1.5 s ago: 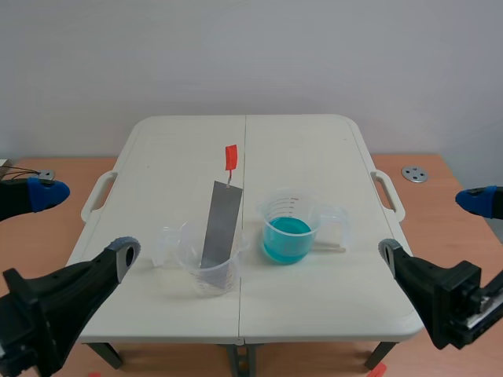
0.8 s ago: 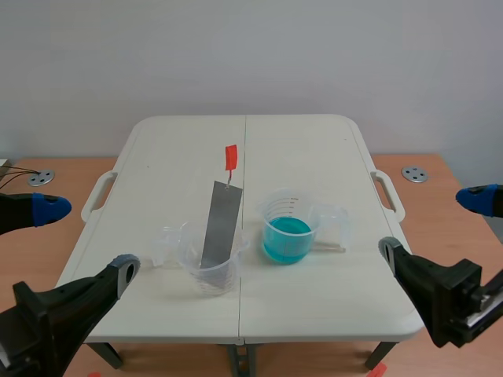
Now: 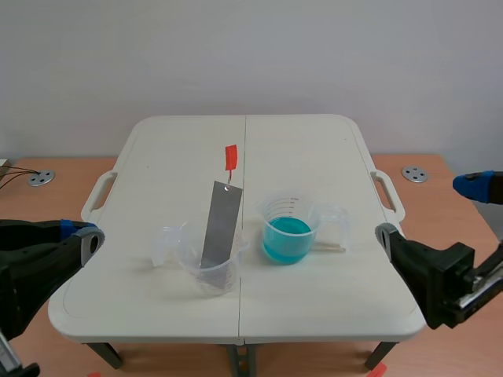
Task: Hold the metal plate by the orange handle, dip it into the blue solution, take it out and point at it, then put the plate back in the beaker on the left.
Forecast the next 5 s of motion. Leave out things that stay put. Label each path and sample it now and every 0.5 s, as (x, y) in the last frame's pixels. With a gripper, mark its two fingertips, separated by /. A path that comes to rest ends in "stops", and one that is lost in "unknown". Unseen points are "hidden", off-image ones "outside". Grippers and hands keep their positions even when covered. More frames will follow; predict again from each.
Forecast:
metal plate with orange handle: (221, 225) (221, 225) (221, 225) (221, 225) (221, 225) (221, 225) (221, 225) (221, 225) (217, 225) (214, 225) (209, 221)
robot's left gripper: (94, 236)/(94, 236) outside outside outside outside outside outside outside outside stops
robot's right gripper: (389, 228)/(460, 187) (342, 207)/(408, 169) (288, 179)/(351, 151) (239, 169)/(299, 152) (225, 170)/(280, 163) (191, 172)/(246, 163) (183, 160)/(239, 154) (191, 160)/(232, 156) (202, 158)/(222, 157) (212, 157)/(213, 157) (201, 158)/(202, 158)

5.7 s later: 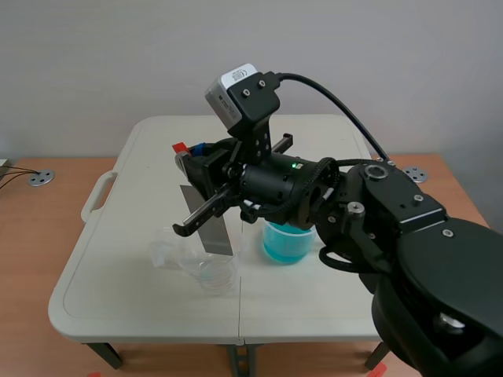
metal plate with orange handle: (204, 208) (201, 187) (222, 134) (278, 115) (315, 96) (314, 95) (306, 112) (301, 116) (298, 117) stops
robot's left gripper: outside outside outside outside outside (17, 220)/(17, 220) (136, 203)/(136, 203) (208, 199)/(208, 199) (219, 197)/(219, 197) (219, 184)/(219, 184) (242, 192)/(242, 192)
robot's right gripper: (182, 157)/(184, 156) (172, 129)/(174, 127) (198, 53)/(200, 51) (269, 28)/(271, 26) (315, 12)/(317, 10) outside (300, 29)/(301, 28) (290, 42)/(291, 41) stops

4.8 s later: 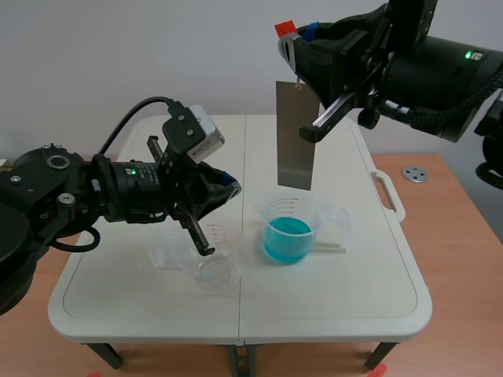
metal plate with orange handle: (296, 117) (296, 117) (296, 117) (296, 117) (296, 130) (290, 148) (289, 171) (292, 191) (293, 206) stops
robot's left gripper: (235, 187)/(235, 187) (242, 192)/(242, 192) (184, 168)/(184, 168) (8, 184)/(8, 184) outside outside outside outside outside stops
robot's right gripper: (290, 42)/(291, 41) (290, 42)/(291, 41) (290, 42)/(291, 41) (290, 42)/(291, 41) (291, 50)/(293, 48) (285, 83)/(287, 82) (284, 115)/(285, 114) (288, 138)/(289, 138) (290, 156)/(291, 155) stops

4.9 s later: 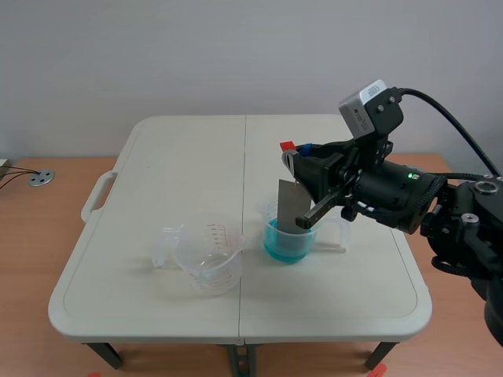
metal plate with orange handle: (292, 207) (292, 207) (292, 207) (292, 207) (292, 207) (289, 198) (297, 159) (299, 137) (299, 110) stops
robot's left gripper: outside outside outside outside outside outside outside outside outside outside (130, 188)/(130, 188)
robot's right gripper: (290, 156)/(291, 155) (290, 156)/(291, 155) (290, 155)/(291, 155) (290, 155)/(291, 155) (290, 156)/(291, 155) (292, 145)/(293, 144) (299, 99)/(300, 98) (301, 69)/(303, 68) (301, 30)/(303, 29) stops

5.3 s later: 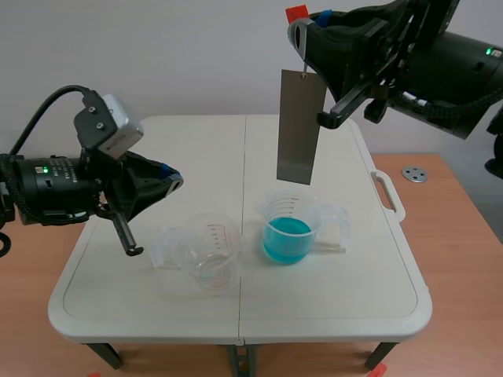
metal plate with orange handle: (300, 108) (300, 109) (300, 109) (299, 109) (300, 109) (300, 110) (274, 110) (227, 116) (185, 128) (168, 151) (171, 165)
robot's left gripper: (178, 179)/(178, 179) (233, 186)/(233, 186) (238, 180)/(238, 180) (238, 179)/(238, 179) (162, 196)/(162, 196) outside outside outside outside outside outside
robot's right gripper: (300, 28)/(301, 27) (300, 28)/(301, 27) (300, 28)/(301, 27) (300, 28)/(301, 27) (300, 28)/(301, 27) (300, 29)/(301, 28) (275, 29)/(277, 28) (210, 32)/(212, 31) (156, 51)/(158, 50) (135, 80)/(137, 79) (138, 95)/(140, 93)

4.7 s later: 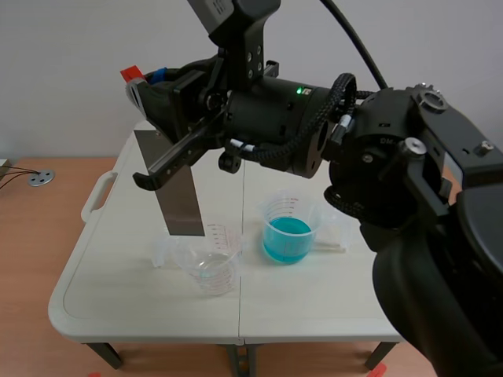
metal plate with orange handle: (167, 163) (173, 165) (178, 176) (182, 202) (193, 232) (196, 237) (198, 237) (204, 235) (211, 230) (218, 227) (218, 227)
robot's right gripper: (136, 88)/(138, 87) (145, 95)/(147, 94) (148, 106)/(150, 105) (158, 141)/(159, 140) (168, 181)/(170, 180) (170, 187)/(172, 186) (173, 186)/(185, 179) (181, 193)/(219, 171) (173, 196)/(230, 162) (207, 176)/(272, 132) (310, 198)/(378, 154)

